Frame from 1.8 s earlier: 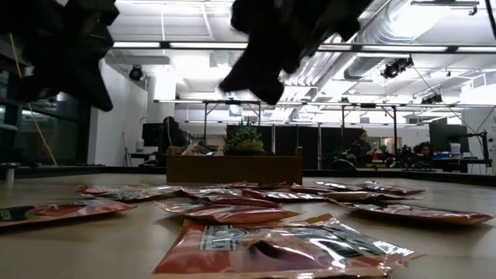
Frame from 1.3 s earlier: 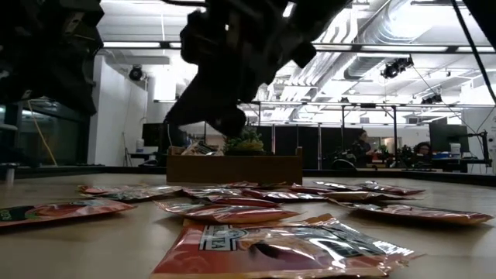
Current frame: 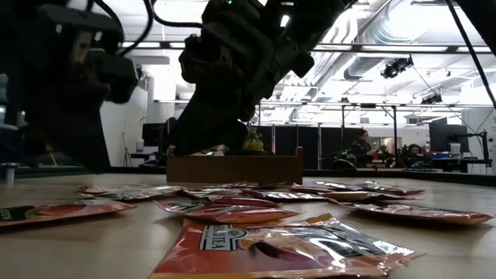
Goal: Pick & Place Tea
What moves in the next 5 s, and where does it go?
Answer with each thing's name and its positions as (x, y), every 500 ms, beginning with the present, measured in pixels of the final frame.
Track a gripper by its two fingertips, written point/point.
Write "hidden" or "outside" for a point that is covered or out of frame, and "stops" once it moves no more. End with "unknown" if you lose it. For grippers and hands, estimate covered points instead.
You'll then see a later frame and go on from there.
beige tea packet: (141, 193) (146, 192) (151, 190) (148, 180) (139, 164) (142, 167) (145, 172) (145, 170) (148, 167) (153, 166) (170, 95)
beige tea packet: (212, 192) (210, 193) (207, 193) (200, 193) (191, 194) stops
robot's left gripper: (107, 171)/(107, 171) (100, 215)/(100, 215) (98, 223)/(98, 223) (100, 223)/(100, 223) (101, 222)/(101, 222) (101, 222)/(101, 222) (100, 223)/(100, 223) (101, 222)/(101, 222) (101, 222)/(101, 222) (107, 194)/(107, 194) (126, 117)/(126, 117)
robot's right gripper: (171, 137)/(175, 150) (172, 139)/(177, 152) (182, 164)/(191, 180) (167, 164)/(177, 184) (148, 131)/(156, 157) (148, 136)/(157, 161) (146, 135)/(160, 169) (143, 126)/(156, 161) (154, 153)/(155, 155) (172, 147)/(172, 147) (178, 88)/(178, 88)

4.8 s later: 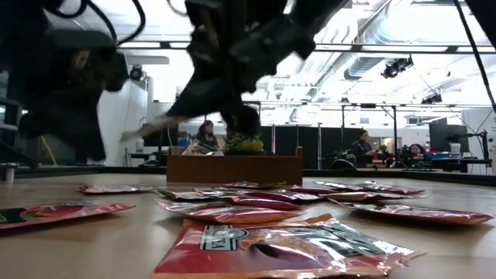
beige tea packet: (153, 126) (195, 48) hidden hidden hidden hidden hidden hidden hidden hidden (189, 56)
robot's left gripper: (104, 158)/(104, 158) (142, 57)/(142, 57) outside outside outside outside outside outside outside outside (198, 51)/(198, 51)
robot's right gripper: (173, 111)/(173, 111) (202, 41)/(202, 41) outside outside outside outside outside outside outside outside outside

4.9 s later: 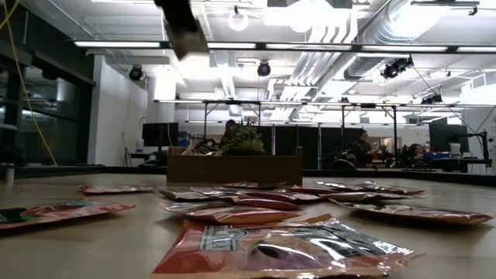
beige tea packet: (188, 40) (194, 117) (203, 130) (204, 140) (201, 147) (199, 155) (198, 161) stops
robot's left gripper: (197, 33)/(197, 33) (205, 108)/(205, 108) (214, 124)/(214, 124) (212, 136)/(212, 136) (208, 141)/(208, 141) (212, 142)/(211, 141) (211, 139)/(208, 137) (237, 73)/(237, 69) (205, 13)/(206, 6) (186, 19)/(187, 8) (186, 48)/(190, 29)

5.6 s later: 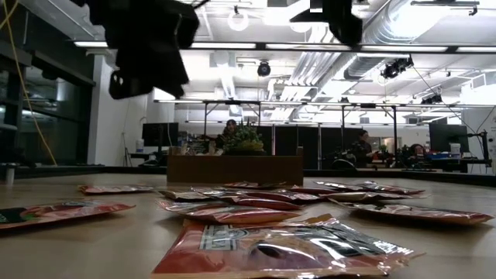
beige tea packet: (189, 195) (189, 195) (201, 192) (213, 190) (217, 190) (221, 189) (223, 189) (222, 188) (220, 186) (219, 184) (216, 175)
robot's left gripper: (182, 96)/(186, 86) (187, 139)/(187, 139) (177, 196)/(177, 196) (178, 207)/(178, 207) (181, 206)/(181, 206) (188, 203)/(188, 203) (191, 202)/(191, 202) (192, 201)/(192, 201) (193, 201)/(193, 201) (193, 201)/(194, 200) (162, 182)/(172, 166)
robot's right gripper: outside/(287, 20) (285, 31)/(290, 52) (273, 44)/(278, 66) (263, 110)/(273, 132) (251, 133)/(264, 160) (251, 132)/(265, 160) (235, 146)/(253, 176) (232, 163)/(252, 190) (240, 179)/(246, 187) (243, 177)/(243, 178) (237, 170)/(237, 170)

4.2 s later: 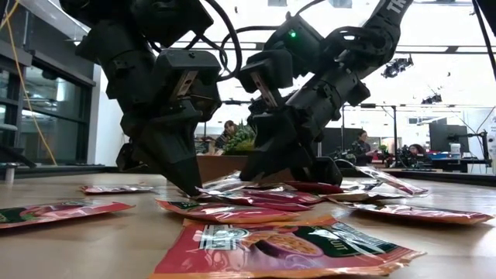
beige tea packet: (219, 185) (219, 184) (215, 169) (240, 81) (282, 4) (274, 0) (258, 0) (258, 0) (254, 0) (249, 0) (248, 0)
red tea packet: (313, 188) (309, 187) (304, 190) stops
robot's left gripper: (193, 201)/(193, 201) (187, 197)/(193, 191) (145, 154)/(154, 139) (147, 84)/(155, 63) (183, 29)/(186, 2) outside (220, 1)/outside outside outside outside outside
robot's right gripper: (243, 180)/(244, 181) (241, 175)/(241, 176) (234, 150)/(234, 150) (261, 56)/(261, 56) outside outside outside outside outside outside outside

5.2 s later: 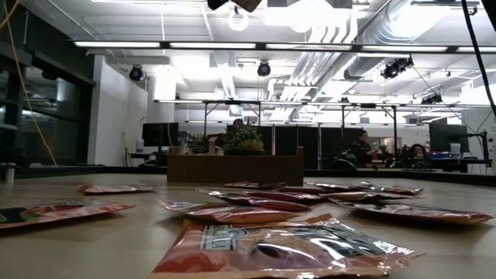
beige tea packet: (248, 0) (248, 0) (239, 2) (224, 6) (213, 53) (201, 101) (197, 120) (199, 135) (199, 143) stops
robot's left gripper: outside outside outside outside (216, 47)/(216, 47) (203, 92)/(203, 92) (201, 113)/(201, 113) (206, 125)/(206, 125) (207, 134)/(207, 134) stops

